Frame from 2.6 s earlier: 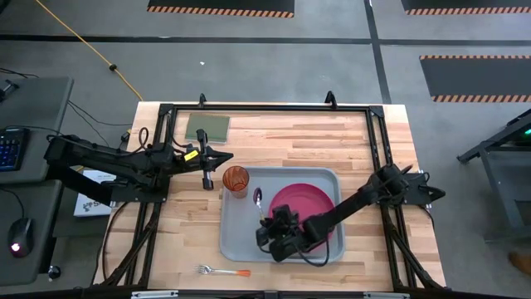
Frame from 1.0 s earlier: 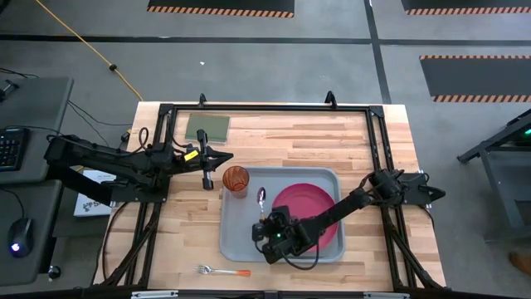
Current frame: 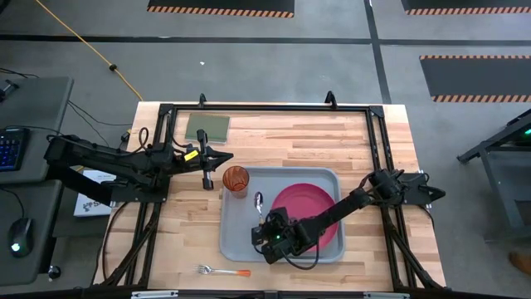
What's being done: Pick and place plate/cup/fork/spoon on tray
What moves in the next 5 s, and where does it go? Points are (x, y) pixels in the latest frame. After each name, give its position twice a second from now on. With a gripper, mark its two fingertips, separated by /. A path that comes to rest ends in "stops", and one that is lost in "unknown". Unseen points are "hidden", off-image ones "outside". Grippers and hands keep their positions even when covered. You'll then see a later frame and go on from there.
robot's right gripper: (260, 225)/(263, 224) (260, 224)/(263, 223) (261, 223)/(264, 223) (262, 223)/(265, 222) (263, 222)/(266, 221) (263, 221)/(267, 221) (263, 222)/(268, 221) (262, 222)/(268, 222) (262, 225)/(262, 225) (265, 226)/(265, 226) (271, 236)/(271, 236)

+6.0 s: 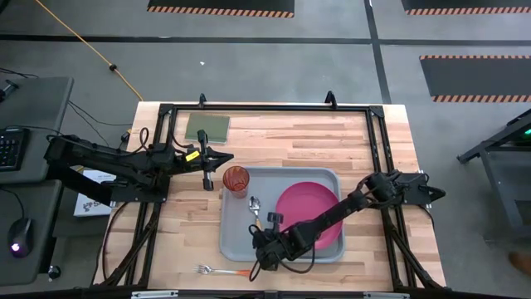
robot's left gripper: (234, 156)/(234, 156) (234, 156)/(234, 156) (234, 156)/(234, 156) (234, 156)/(234, 156) (234, 156)/(234, 156) (234, 156)/(234, 157) (234, 156)/(234, 157) (234, 156)/(234, 157) (234, 156)/(234, 157) (233, 169)/(233, 169) (227, 199)/(223, 210)
robot's right gripper: (261, 239)/(261, 239) (244, 223)/(244, 223) (250, 218)/(250, 218) (254, 210)/(254, 210) (253, 207)/(253, 207) (280, 204)/(280, 204) (304, 197)/(304, 197) (298, 180)/(298, 180) (298, 167)/(298, 167) stops

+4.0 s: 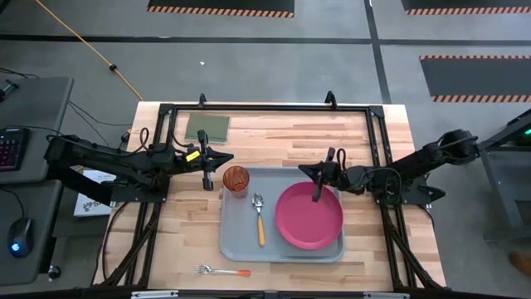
fork with red-orange handle: (222, 271) (222, 271) (222, 271) (222, 271) (222, 271) (222, 271) (222, 270) (214, 263) (221, 243) (240, 233) (242, 232)
robot's left gripper: (234, 156)/(234, 157) (233, 169)/(233, 169) (227, 199)/(223, 210) (227, 234)/(219, 249) (221, 261)/(213, 275) (220, 263)/(215, 277) (217, 262)/(215, 268) (203, 266)/(203, 266) (218, 234)/(218, 235) (241, 222)/(240, 222) (242, 220)/(241, 220)

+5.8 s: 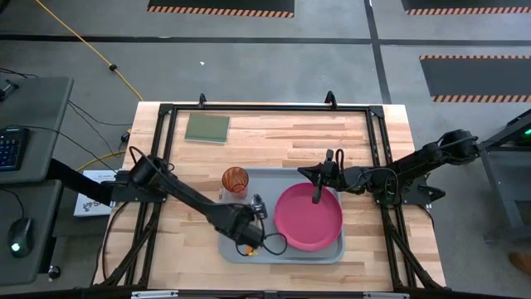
robot's left gripper: (248, 210)/(244, 211) (238, 225)/(238, 226) (228, 183)/(228, 183) (220, 167)/(220, 167) (215, 171)/(215, 171) (215, 171)/(215, 171) (215, 171)/(215, 171) (215, 165)/(215, 165) (200, 164)/(200, 164) (204, 174)/(204, 174) (209, 171)/(209, 171)

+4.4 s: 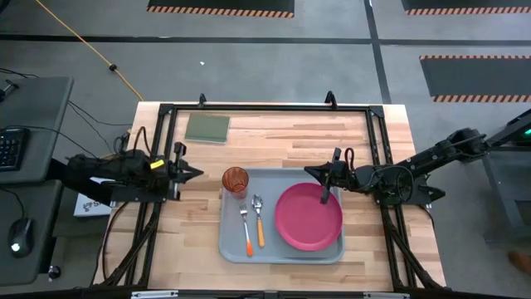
robot's right gripper: (304, 168)/(304, 168) (304, 169)/(304, 169) (304, 168)/(304, 168) (319, 166)/(319, 166) (333, 162)/(333, 162) (335, 165)/(335, 165) (333, 169)/(333, 169) (332, 170)/(332, 170) stops

